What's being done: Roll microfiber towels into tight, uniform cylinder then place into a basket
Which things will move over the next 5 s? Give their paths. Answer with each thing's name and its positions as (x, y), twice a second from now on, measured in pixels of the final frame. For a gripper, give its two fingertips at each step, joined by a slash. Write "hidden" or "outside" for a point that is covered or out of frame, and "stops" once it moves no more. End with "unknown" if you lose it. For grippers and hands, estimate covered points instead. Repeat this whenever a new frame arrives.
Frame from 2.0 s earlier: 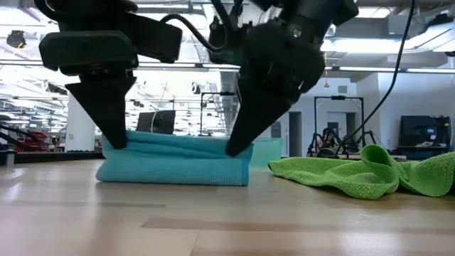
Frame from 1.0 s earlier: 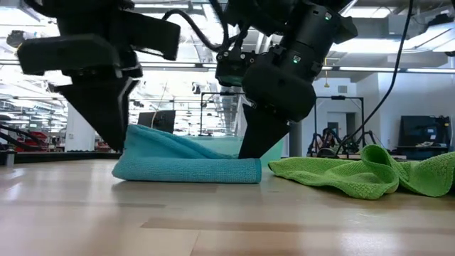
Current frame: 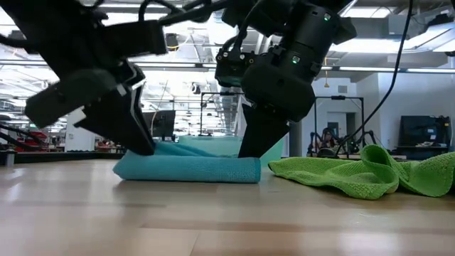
robot's left gripper: (152, 150)/(150, 156) (146, 172)/(144, 176) (147, 172)/(145, 176) (148, 172)/(146, 176) (148, 172)/(148, 176) (147, 173)/(147, 176) (146, 174)/(145, 178) (147, 170)/(143, 177) (149, 125)/(141, 134) (181, 142)/(180, 149) (172, 160)/(170, 166)
robot's right gripper: (239, 169)/(240, 168) (240, 170)/(241, 169) (250, 109)/(250, 113) (229, 163)/(225, 157) (243, 148)/(240, 146) (213, 148)/(213, 145) (228, 189)/(228, 185) (228, 189)/(228, 185) (227, 188)/(227, 184) (218, 181)/(219, 178) (218, 179)/(219, 176)

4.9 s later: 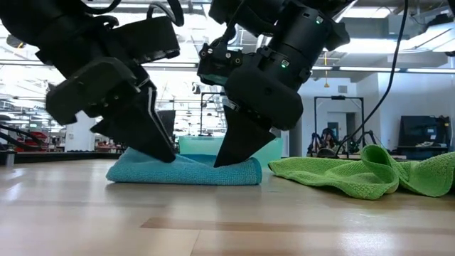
robot's left gripper: (175, 154)/(174, 161) (164, 165)/(162, 172) (161, 167)/(159, 174) (163, 170)/(162, 176) (164, 170)/(165, 175) (164, 170)/(165, 175) (165, 167)/(165, 174) (143, 116)/(136, 125) (130, 124)/(120, 138) (142, 167)/(133, 180) (146, 146)/(134, 161)
robot's right gripper: (219, 179)/(220, 177) (218, 175)/(220, 171) (236, 99)/(234, 98) (274, 123)/(263, 114) (264, 119)/(243, 106) (249, 173)/(232, 150) (243, 194)/(233, 175) (244, 195)/(237, 183) stops

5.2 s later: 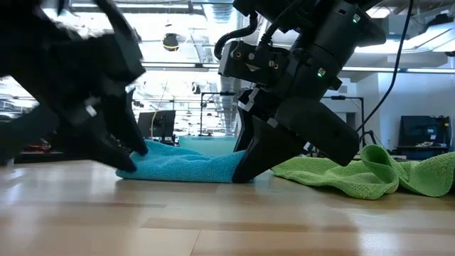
blue microfiber towel: (186, 164) (188, 166) (187, 165) (164, 152) (158, 134) (164, 139) (173, 141) (179, 143) (178, 160) (178, 144) (182, 141)
robot's left gripper: (147, 155)/(136, 171) (142, 183)/(133, 195) (126, 187)/(125, 188) (91, 132)/(91, 131) (52, 109)/(52, 107) (71, 117)/(72, 115) (83, 126)/(83, 124) (76, 141)/(76, 140) (92, 155)/(92, 154) (60, 95)/(61, 93) (81, 118)/(83, 116)
robot's right gripper: (243, 195)/(237, 184) (243, 195)/(237, 184) (244, 194)/(239, 186) (239, 175)/(238, 174) (258, 129)/(256, 131) (267, 141)/(265, 143) (264, 141)/(263, 144) (272, 156)/(270, 158) (268, 160)/(267, 163) (305, 123)/(303, 127) (268, 149)/(267, 151)

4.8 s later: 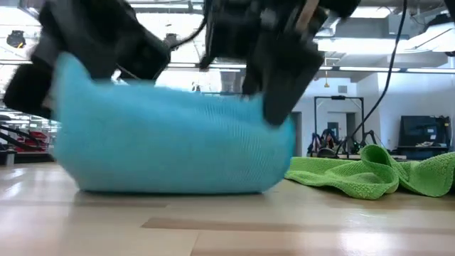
blue microfiber towel: (171, 138) (198, 144) (226, 156) (212, 157) (201, 158) (201, 158) (201, 158) (202, 159) (203, 160) stops
robot's left gripper: (69, 93)/(70, 91) (100, 109)/(101, 107) (137, 134)/(139, 133) (153, 169)/(154, 167) (128, 181)/(129, 180) (127, 180)/(129, 180) (128, 180)/(130, 179) (129, 179)/(131, 178) (132, 177)/(133, 176) (131, 177)/(132, 176) (139, 172)/(140, 171)
robot's right gripper: (277, 129)/(275, 132) (306, 141)/(304, 144) (327, 155)/(325, 157) (325, 166)/(320, 170) (344, 162)/(327, 174) (357, 80)/(336, 90) (251, 84)/(244, 84) (236, 130)/(236, 129) (232, 93)/(231, 93) (239, 152)/(238, 151) (250, 177)/(249, 177)

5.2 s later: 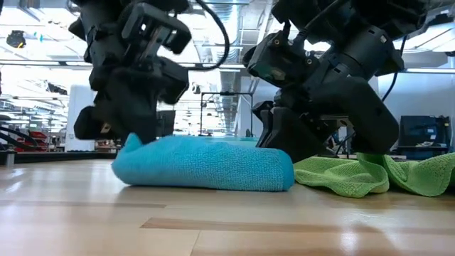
blue microfiber towel: (203, 164) (203, 162) (205, 161) (203, 161) (203, 161) (205, 162) (211, 164) (214, 166) (218, 165) (223, 163) (224, 166)
robot's left gripper: (150, 153)/(151, 152) (145, 143)/(145, 143) (158, 140)/(161, 136) (164, 136)/(171, 126) (156, 61)/(153, 41) (165, 140)/(164, 131) (175, 172)/(176, 168) (170, 179)/(175, 174) (169, 180)/(177, 173) (182, 173)/(192, 166) (186, 172)/(196, 165)
robot's right gripper: (251, 187)/(250, 186) (255, 191)/(253, 190) (254, 191)/(253, 190) (255, 191)/(254, 191) (255, 191)/(254, 191) (255, 191)/(254, 191) (255, 192)/(254, 191) (255, 192)/(252, 190) (273, 159)/(267, 158) (258, 74)/(249, 79) (231, 133)/(231, 133)

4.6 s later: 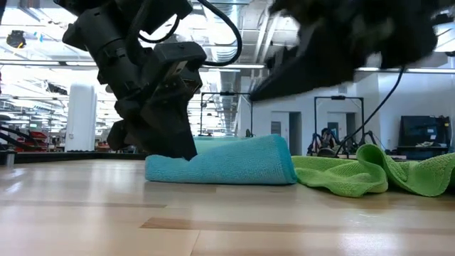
blue microfiber towel: (223, 163) (224, 166) (227, 168) (232, 166) (232, 164) (233, 166) (232, 166) (229, 166) (219, 165) (210, 165) (210, 164)
robot's left gripper: (184, 173)/(194, 165) (186, 172)/(196, 165) (189, 169)/(200, 162) (200, 148)/(207, 142) (239, 127)/(246, 122) (232, 170)/(240, 168) (218, 184)/(227, 183) (211, 192)/(222, 188) (198, 188)/(208, 186) (199, 184)/(208, 182) (201, 182)/(210, 181)
robot's right gripper: (257, 94)/(248, 97) (232, 136)/(232, 136) (253, 168)/(253, 168) (260, 177)/(260, 177) (259, 178)/(259, 178) (260, 179)/(260, 178) (262, 180)/(261, 180) (257, 170)/(255, 167) (289, 102)/(285, 103) (278, 113)/(276, 115) (255, 135)/(257, 138)

